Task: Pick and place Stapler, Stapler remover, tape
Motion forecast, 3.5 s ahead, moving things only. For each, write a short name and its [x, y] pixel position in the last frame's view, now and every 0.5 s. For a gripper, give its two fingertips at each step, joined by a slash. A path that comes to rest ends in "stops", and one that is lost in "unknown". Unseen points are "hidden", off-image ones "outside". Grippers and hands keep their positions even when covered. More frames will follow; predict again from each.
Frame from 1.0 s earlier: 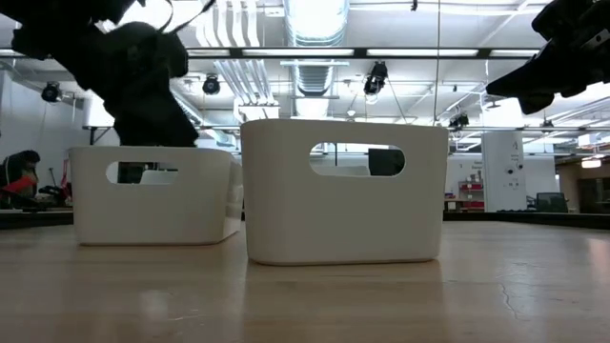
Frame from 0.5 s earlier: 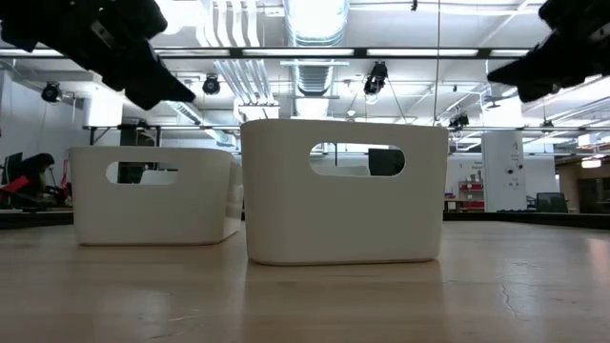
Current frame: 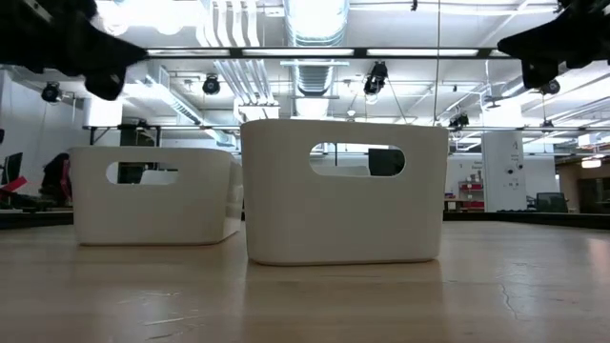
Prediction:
robot's left gripper: [145, 56]/[144, 55] [125, 65]/[124, 65] [128, 63]/[127, 61] [129, 82]/[127, 81] [129, 100]/[127, 99] [129, 113]/[127, 112] stops
robot's right gripper: [499, 48]/[498, 49] [497, 58]/[496, 58] [496, 65]/[496, 65] stops

